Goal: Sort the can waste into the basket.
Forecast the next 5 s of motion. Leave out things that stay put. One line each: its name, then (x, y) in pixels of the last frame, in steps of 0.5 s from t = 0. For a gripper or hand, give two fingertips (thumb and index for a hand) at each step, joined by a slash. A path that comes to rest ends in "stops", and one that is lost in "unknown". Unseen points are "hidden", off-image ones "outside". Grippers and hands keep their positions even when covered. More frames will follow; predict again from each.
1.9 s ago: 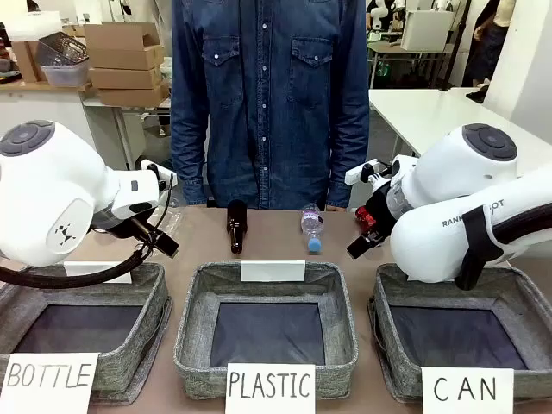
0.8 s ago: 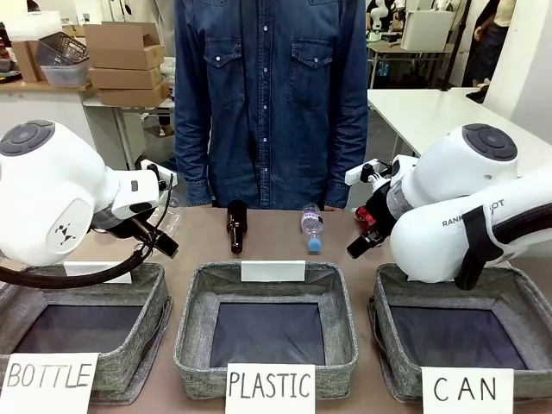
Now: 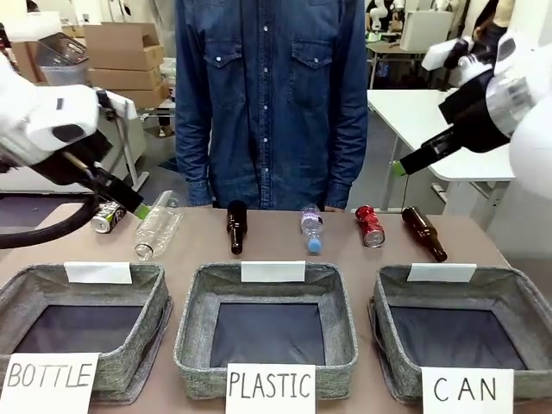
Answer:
brown glass bottle: (236, 225) (236, 225) (236, 225) (239, 226) (243, 207) (253, 122) (248, 75) (152, 198) (99, 300) (92, 317) (93, 317)
hand on the left: (211, 213)/(204, 225) (211, 213)/(204, 225) (208, 207)/(200, 218) (234, 213)/(217, 224) (254, 197)/(238, 213) (247, 104)/(270, 137) (232, 67)/(269, 78) (162, 182)/(140, 198) (116, 288)/(89, 308) (138, 278)/(119, 296) (176, 243)/(163, 257)
hand on the right: (325, 213)/(331, 224) (325, 213)/(331, 224) (325, 212)/(331, 223) (325, 212)/(331, 223) (324, 211)/(330, 223) (323, 211)/(329, 223) (323, 212)/(329, 223) (323, 211)/(329, 223) (326, 209)/(334, 214) (320, 210)/(328, 215) (312, 211)/(319, 219)
robot's left gripper: (142, 212)/(112, 193) (94, 196)/(95, 199) (45, 141)/(71, 183) (49, 143)/(71, 185) (50, 150)/(65, 188) (69, 164)/(51, 186) (83, 175)/(65, 197) outside outside outside outside
robot's right gripper: (430, 150)/(396, 168) (424, 179)/(411, 168) (467, 177)/(473, 131) (467, 183)/(471, 136) stops

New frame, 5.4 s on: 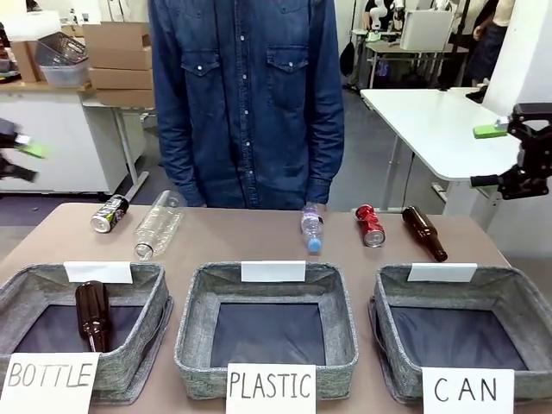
small plastic bottle with blue cap: (312, 228) (312, 228) (312, 228) (312, 228) (285, 198) (273, 126) (262, 90) (256, 210) (253, 326) (260, 341) (263, 340)
black and green can: (110, 213) (110, 213) (110, 213) (110, 213) (110, 213) (106, 209) (96, 195) (56, 148) (5, 175) (0, 200) (47, 198)
hand on the left: (205, 215)/(198, 226) (207, 215)/(200, 226) (218, 212)/(211, 224) (228, 210)/(220, 223) (225, 210)/(217, 223) (223, 210)/(215, 223) (221, 210)/(214, 223) (218, 209)/(211, 221) (216, 207)/(209, 220) (213, 208)/(206, 221) (208, 212)/(201, 223)
hand on the right: (305, 212)/(312, 223) (307, 211)/(314, 223) (316, 208)/(323, 218) (294, 214)/(318, 226) (275, 182)/(292, 211) (276, 112)/(264, 134) (273, 75)/(244, 98) (256, 186)/(251, 228) (244, 306)/(242, 332) (248, 279)/(246, 302) (267, 214)/(273, 227)
robot's left gripper: (46, 156)/(37, 177) (107, 186)/(82, 179) (119, 210)/(93, 205) (125, 209)/(100, 208) (118, 217)/(111, 217) (111, 215)/(111, 215) (111, 201)/(99, 201) (64, 137)/(53, 141) outside/(0, 202) outside (20, 207)/(40, 200)
robot's right gripper: (470, 181)/(474, 134) (470, 181)/(474, 134) (470, 181)/(474, 134) (470, 181)/(474, 134) (470, 181)/(474, 134) (470, 181)/(474, 134) (470, 181)/(474, 134) (470, 181)/(474, 134) (470, 181)/(474, 134) (470, 181)/(474, 134) (489, 171)/(497, 121)

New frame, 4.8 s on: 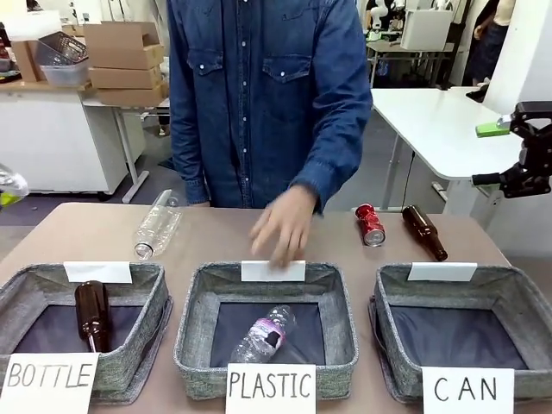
black and green can: (0, 195) (148, 210) (380, 250) (462, 288) (474, 291) (448, 351) stops
brown glass bottle: (423, 232) (423, 232) (423, 232) hidden (423, 232) (423, 232) hidden hidden hidden (263, 59) (260, 60)
hand on the left: (210, 210)/(203, 222) (206, 214)/(199, 225) outside outside outside outside (220, 212)/(213, 223) (224, 208)/(216, 217) (228, 203)/(219, 211) (234, 162)/(228, 177) (248, 52)/(258, 87)
hand on the right: (252, 235)/(254, 253) (283, 193)/(292, 202) outside outside (312, 212)/(320, 222) outside outside outside outside (279, 63)/(243, 72) (282, 70)/(246, 88)
robot's left gripper: outside (152, 228)/(167, 215) (407, 258)/(404, 240) (479, 327)/(472, 309) (486, 311)/(475, 289) (483, 311)/(469, 282) (464, 303)/(449, 269) (315, 242)/(315, 220) (86, 197)/(94, 191) outside outside
robot's right gripper: (471, 180)/(476, 133) outside outside outside outside outside outside outside outside (542, 190)/(542, 150) (536, 186)/(536, 147)

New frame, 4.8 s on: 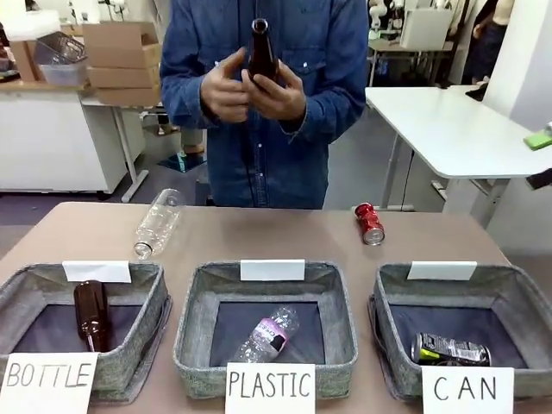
brown glass bottle: (262, 59) (258, 61) (199, 102) (74, 260) (53, 323) stops
dented red can: (369, 225) (369, 225) (369, 225) (369, 225) (369, 225) (369, 225) (369, 225) (369, 225) (368, 225) (372, 218) (378, 211)
large clear plastic bottle: (159, 225) (159, 225) (159, 225) (159, 225) (159, 225) (159, 225) (159, 225) (159, 225) (159, 225) (159, 225) (175, 216)
hand on the left: (242, 51)/(248, 88) (257, 53)/(273, 86) (216, 97)/(218, 129) (101, 254)/(60, 280) (67, 319)/(33, 347) (147, 239)/(132, 259) (217, 197)/(209, 207) (208, 210)/(200, 221) (206, 210)/(199, 223) (219, 198)/(214, 208) (224, 185)/(211, 202)
hand on the right: (279, 61)/(244, 72) (288, 84)/(249, 111) (305, 142)/(283, 168) (321, 207)/(328, 212) (323, 205)/(328, 210) (318, 210)/(324, 217) (312, 212)/(319, 222) (307, 209)/(314, 216) (308, 208)/(314, 215) (313, 211)/(320, 219) (317, 213)/(324, 223)
robot's right gripper: (529, 186)/(527, 147) (538, 186)/(538, 146) (538, 186)/(538, 147) (445, 170)/(420, 151) (399, 200)/(369, 191) (385, 222)/(354, 220) (384, 222)/(353, 221) (379, 226)/(349, 225) (367, 229)/(360, 229) (374, 229)/(362, 230) (369, 230)/(369, 230)

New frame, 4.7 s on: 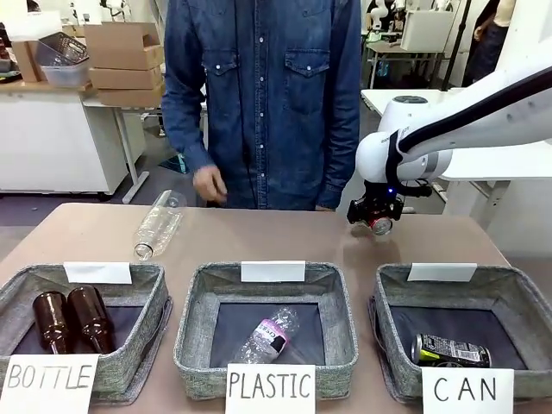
small plastic bottle with blue cap: (265, 340) (265, 340) (265, 340) (265, 340) (265, 340) (265, 340) (273, 338) (306, 328) (313, 321) stops
dented red can: (374, 215) (381, 209) (406, 210) (490, 236) (510, 257) (495, 279) (480, 312) (487, 337) stops
large clear plastic bottle: (159, 225) (186, 210) (219, 174) (258, 78) (254, 99) (253, 223) (256, 324) stops
hand on the left: (225, 192)/(222, 201) (224, 179)/(203, 202) (224, 152)/(208, 181) (227, 81)/(282, 93) (226, 93)/(271, 121) (244, 196)/(245, 239) (257, 296)/(239, 312) (242, 280)/(241, 306) (227, 236)/(216, 257) (215, 194)/(211, 203) (204, 211)/(197, 221)
hand on the right: (316, 212)/(323, 222) (318, 214)/(325, 223) (320, 215)/(327, 224) (319, 215)/(326, 224) (319, 215)/(325, 225) (320, 213)/(327, 222) (321, 210)/(327, 218) (319, 210)/(325, 217) (315, 210)/(321, 218) (304, 212)/(311, 220) (299, 210)/(306, 218)
robot's right gripper: (372, 230)/(365, 230) (369, 231)/(369, 231) (396, 219)/(396, 219) (478, 265)/(478, 265) (492, 282)/(492, 282) (496, 277)/(487, 285) (495, 278)/(484, 289) (496, 274)/(482, 286) (466, 216)/(468, 190) (460, 192)/(476, 149) (460, 195)/(473, 155)

